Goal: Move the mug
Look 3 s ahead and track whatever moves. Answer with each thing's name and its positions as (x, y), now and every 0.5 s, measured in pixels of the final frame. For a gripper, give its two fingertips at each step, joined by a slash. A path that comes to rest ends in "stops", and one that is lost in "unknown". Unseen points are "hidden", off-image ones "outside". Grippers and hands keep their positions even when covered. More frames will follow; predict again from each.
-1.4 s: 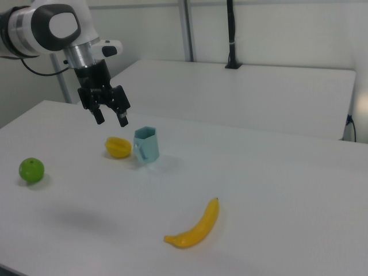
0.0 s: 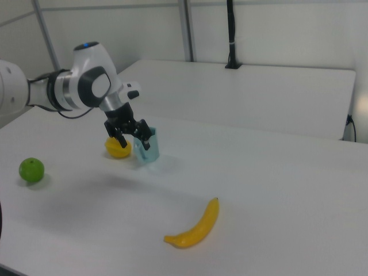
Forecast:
light blue mug: (146, 144) (146, 144) (147, 144) (140, 155) (132, 166) (125, 178) (124, 179)
gripper: (147, 148)/(126, 146) (148, 159)/(130, 158) (145, 158)/(138, 158) (144, 154)/(139, 154) (120, 180)/(115, 179) (119, 190)/(104, 187) (119, 129)/(98, 127)

